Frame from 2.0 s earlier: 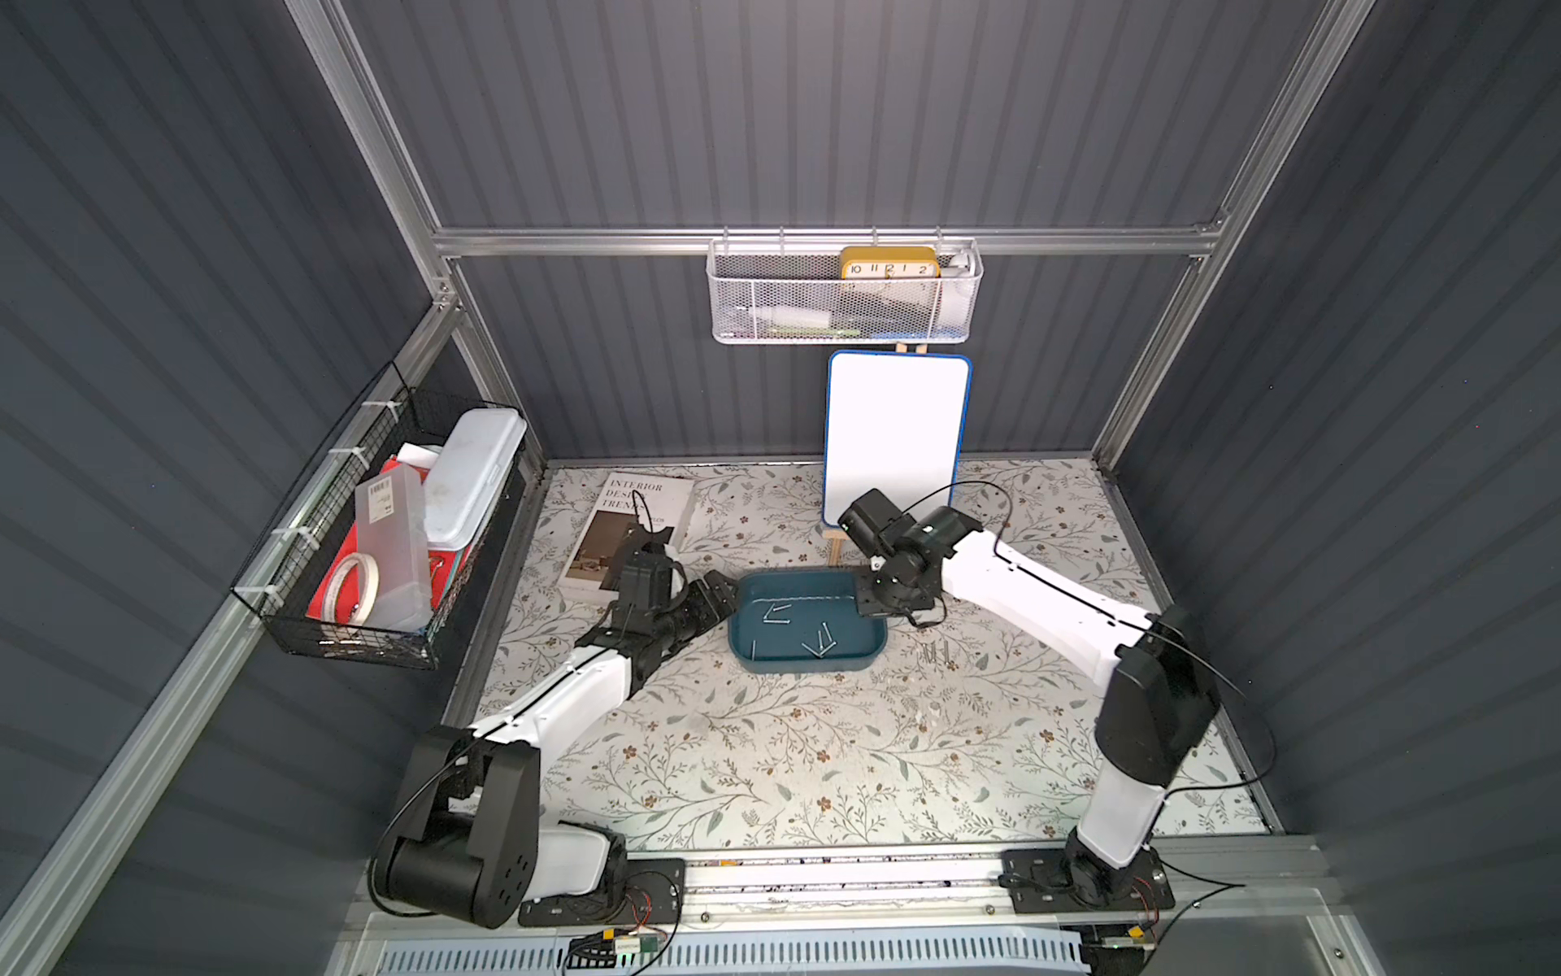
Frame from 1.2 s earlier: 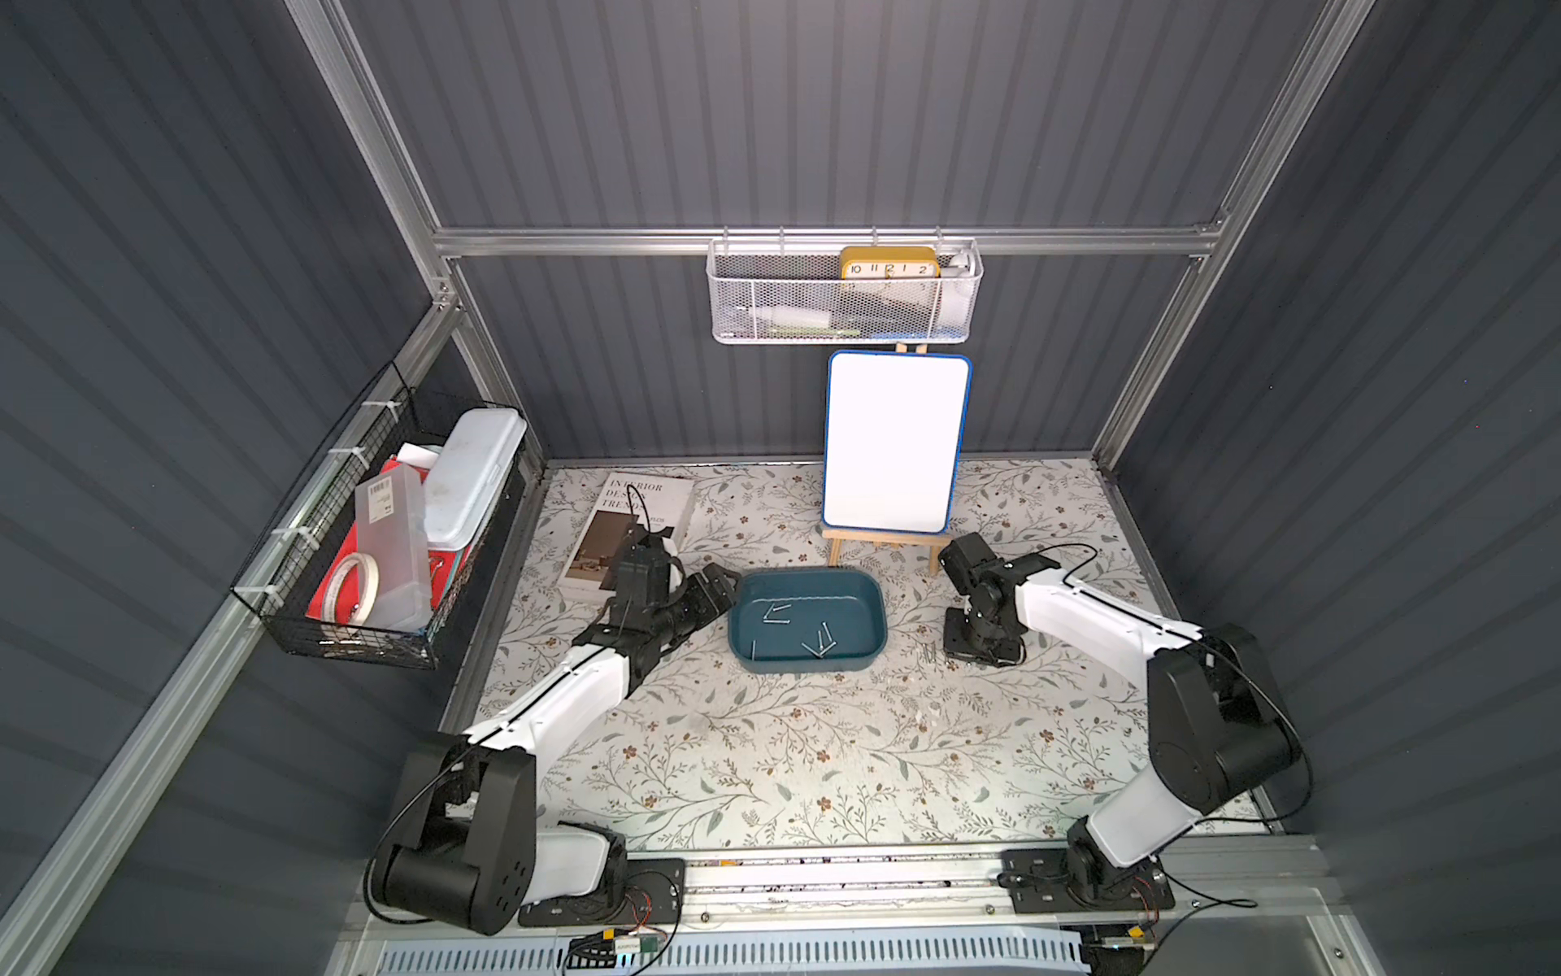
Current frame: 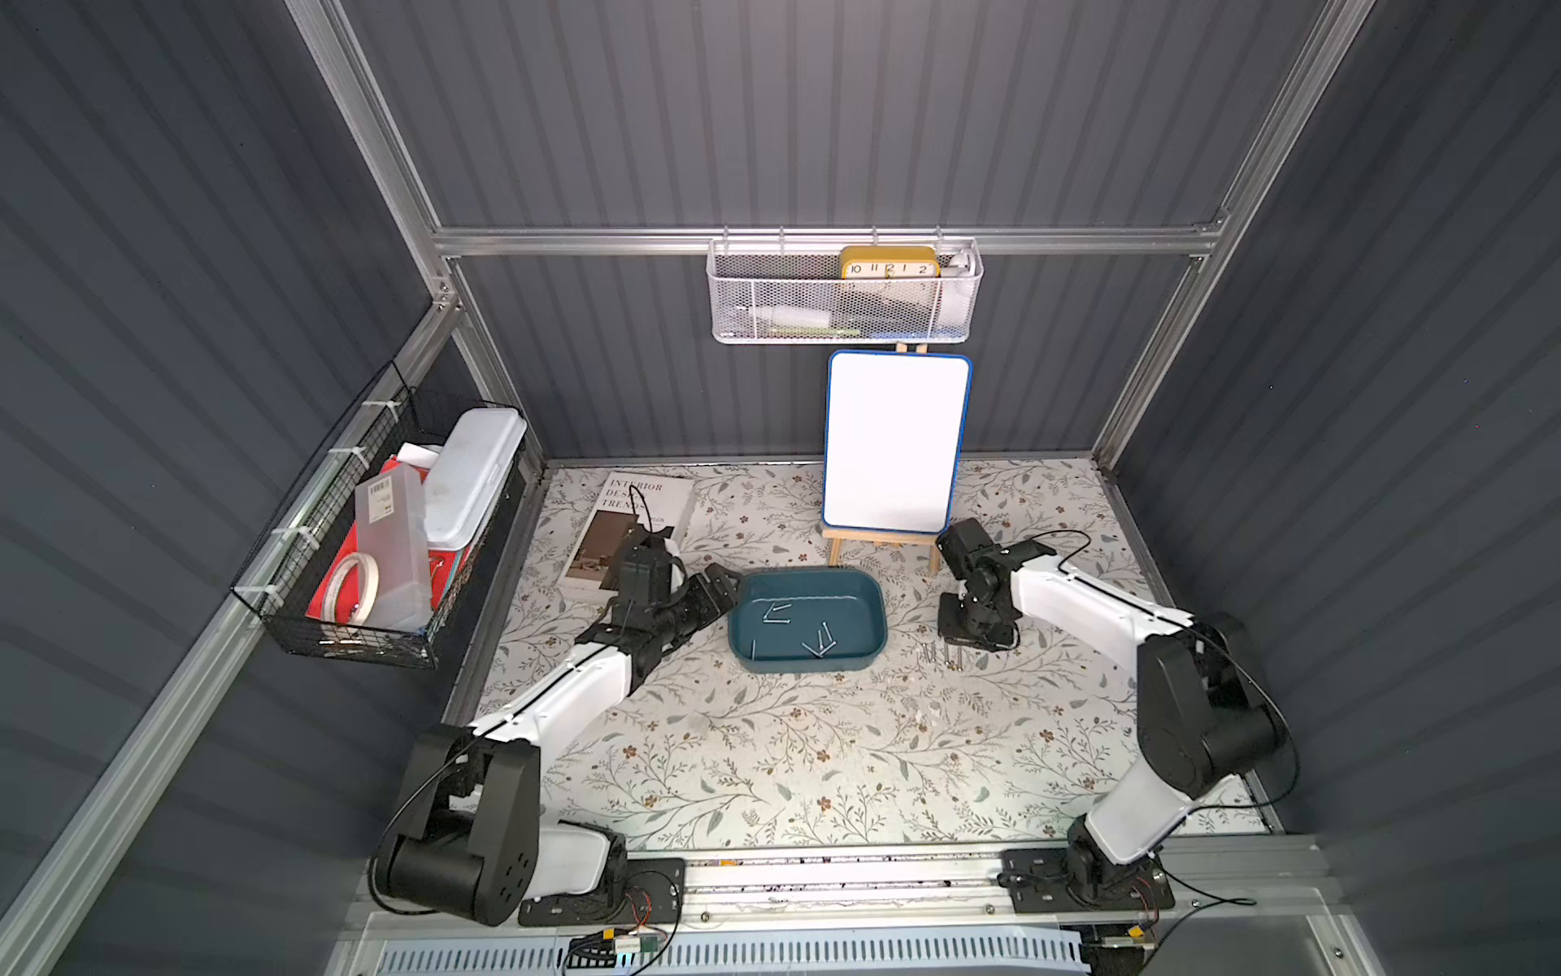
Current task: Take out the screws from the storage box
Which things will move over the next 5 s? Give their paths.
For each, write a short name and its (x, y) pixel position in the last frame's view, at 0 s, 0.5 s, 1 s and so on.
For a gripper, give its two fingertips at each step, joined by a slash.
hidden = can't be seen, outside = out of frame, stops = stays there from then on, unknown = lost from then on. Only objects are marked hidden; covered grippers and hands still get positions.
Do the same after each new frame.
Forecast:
robot's right gripper: (955, 640)/(967, 642) (880, 590)/(905, 591) (782, 588)/(807, 591) (784, 596)/(806, 603) (776, 600)/(792, 608) (774, 602)/(786, 608) (780, 607)/(785, 609) (816, 631)/(822, 632) (830, 626)/(833, 627) (827, 606)/(830, 606) (832, 605)/(834, 605)

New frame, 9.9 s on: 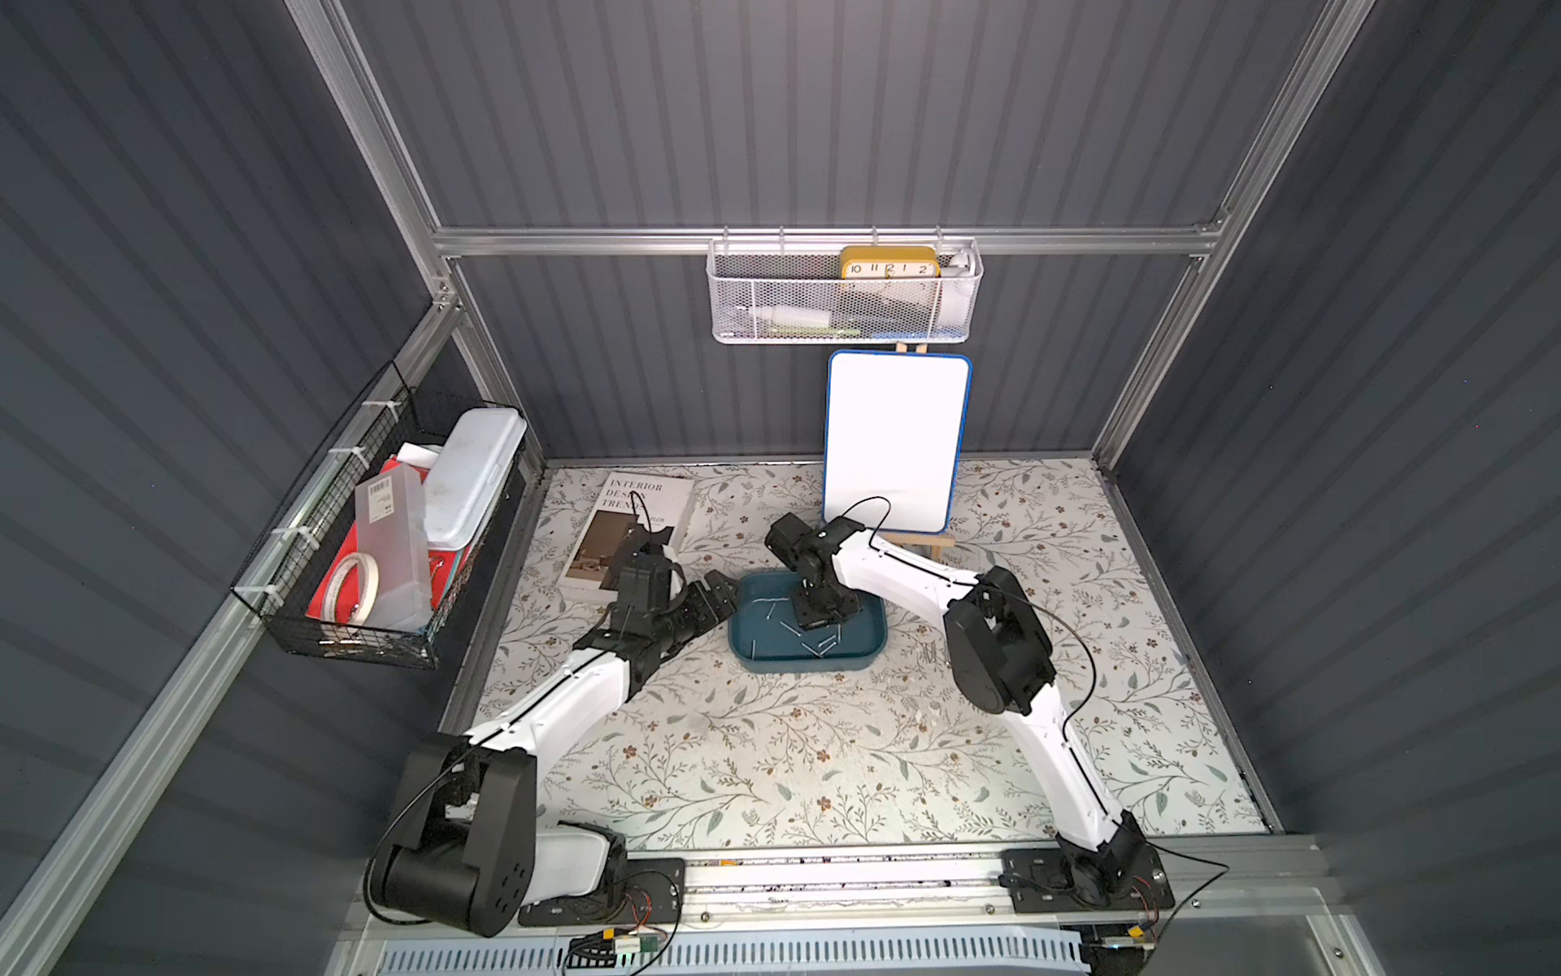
robot's right gripper: (823, 622)/(826, 622) (821, 611)/(823, 610) (827, 600)/(829, 600) (843, 611)/(846, 611) (870, 616)/(873, 616) (908, 631)/(911, 631) (909, 654)/(914, 655) (905, 660)/(917, 660) (912, 620)/(928, 621) (818, 590)/(835, 591) (778, 599)/(794, 602)

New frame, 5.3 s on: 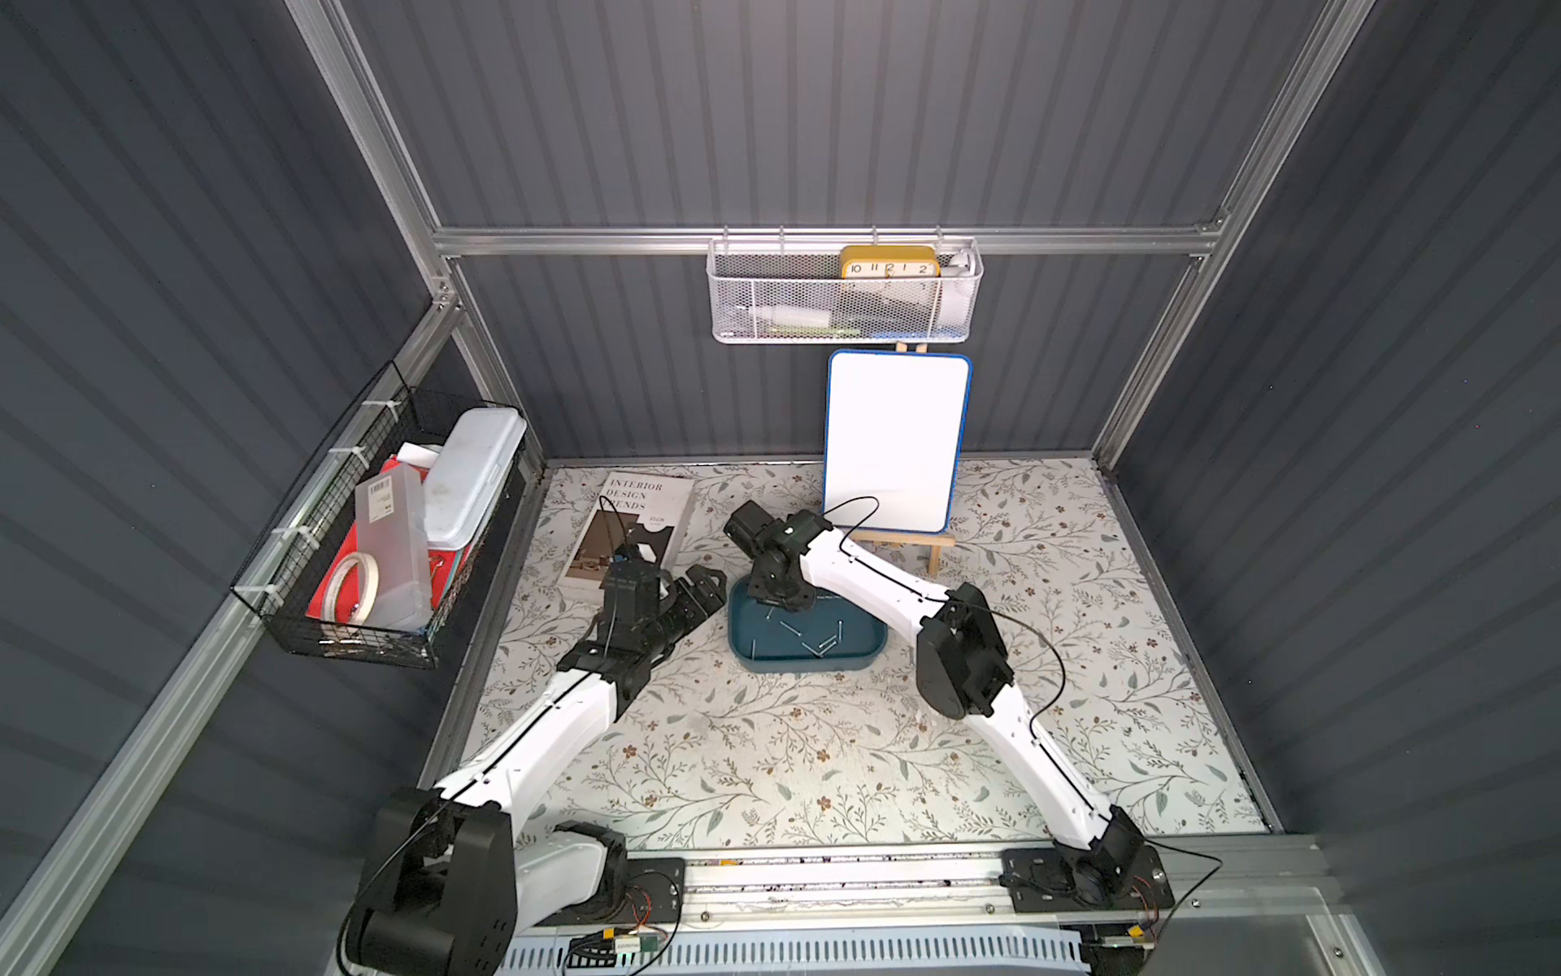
robot's right gripper: (770, 599)/(786, 602) (768, 603)/(779, 605) (775, 608)/(778, 608) (804, 614)/(806, 614) (815, 609)/(820, 609) (809, 607)/(826, 607) (811, 616)/(831, 617) (811, 620)/(826, 621) (815, 621)/(819, 621) stops

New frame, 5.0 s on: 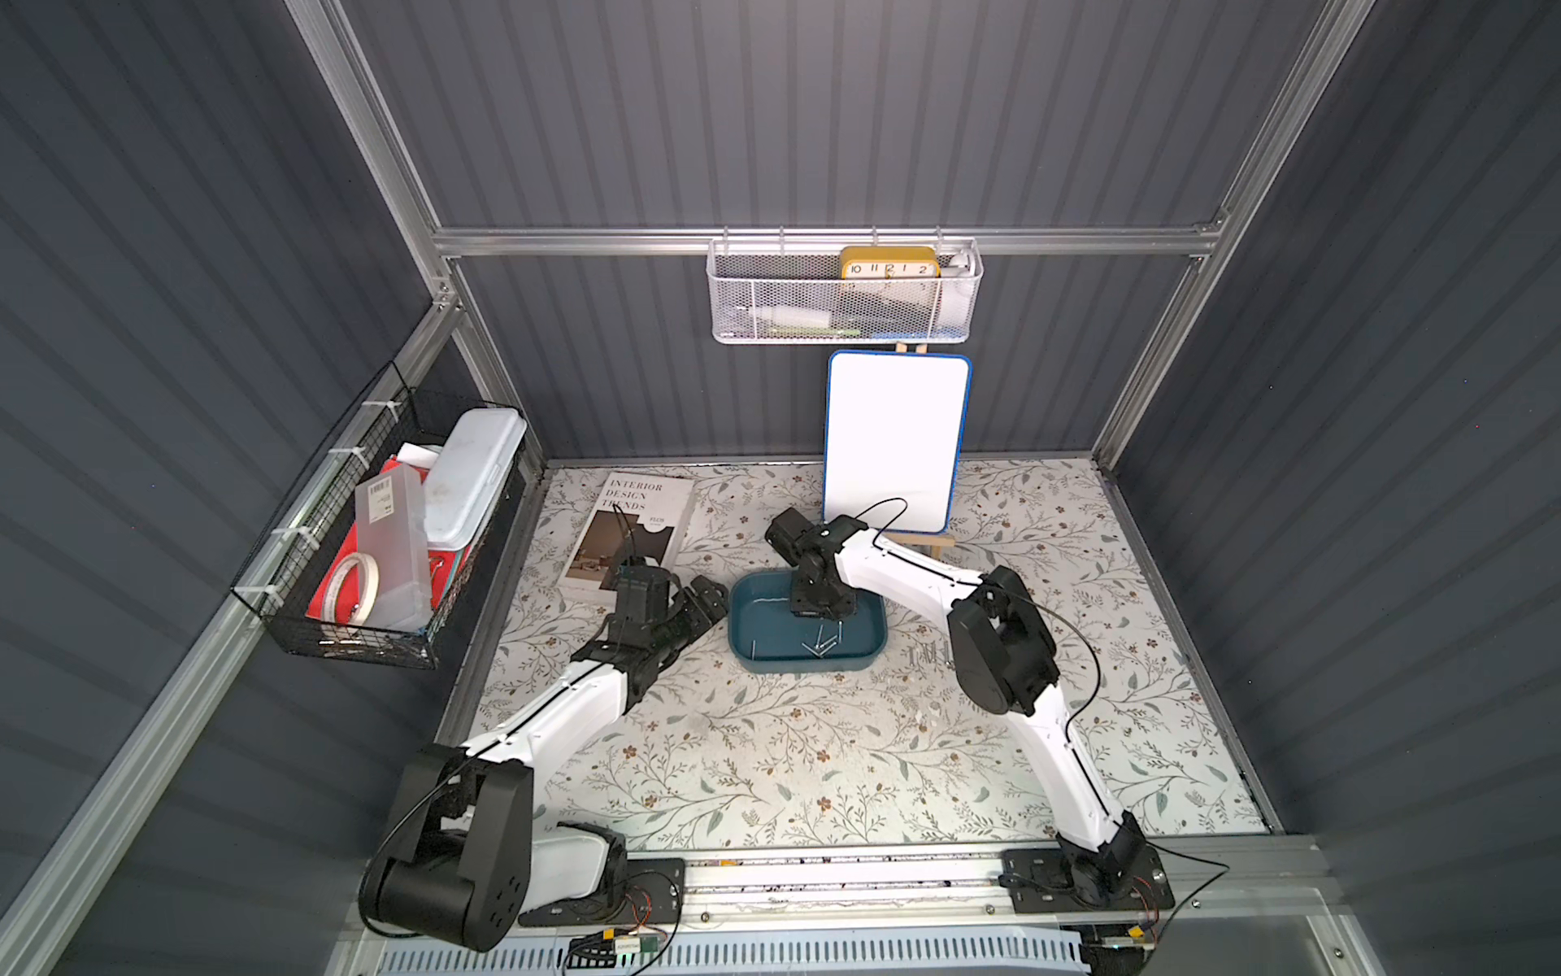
silver screw: (817, 625) hidden hidden hidden hidden hidden hidden hidden hidden (898, 661) (898, 661)
robot's left gripper: (689, 623)/(726, 590) (700, 625)/(738, 595) (710, 616)/(746, 591) (712, 618)/(747, 595) (715, 616)/(749, 594) (714, 612)/(749, 590) (712, 612)/(748, 590) (708, 614)/(744, 593) (705, 615)/(742, 593) (704, 587)/(738, 568) (699, 583)/(733, 568)
robot's right gripper: (820, 612)/(822, 612) (819, 602)/(822, 603) (824, 605)/(827, 606) (835, 611)/(837, 611) (863, 617)/(866, 617) (919, 647)/(921, 648) (901, 657)/(903, 657) (894, 661)/(896, 661) (894, 663)/(909, 663) (898, 628)/(927, 629) (867, 609)/(897, 611)

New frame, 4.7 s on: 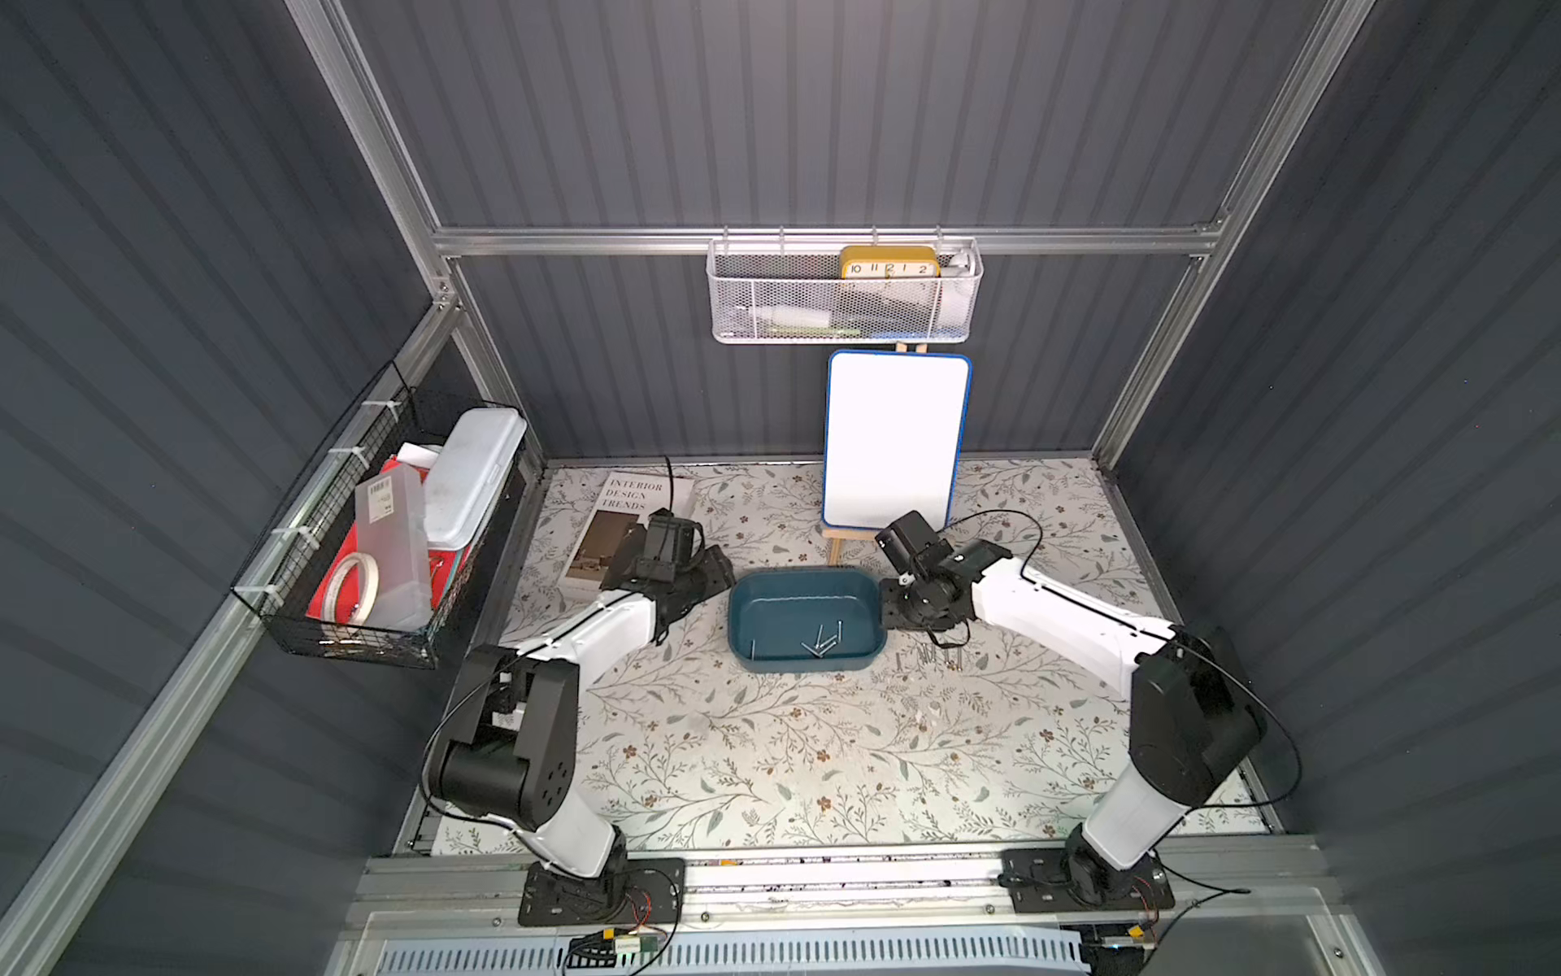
robot's left gripper: (698, 581)/(732, 564) (707, 588)/(741, 573) (704, 591)/(742, 573) (694, 568)/(736, 545) (688, 547)/(732, 524) (686, 570)/(730, 547) (688, 591)/(729, 566) (688, 599)/(728, 571) stops
robot's right gripper: (882, 615)/(912, 617) (861, 602)/(890, 603) (872, 601)/(880, 602) (872, 602)/(877, 602) (875, 652)/(880, 653) (869, 643)/(874, 644) (864, 627)/(868, 628) (862, 629)/(876, 629) (865, 605)/(893, 603) (814, 628)/(839, 616) (808, 637)/(842, 637)

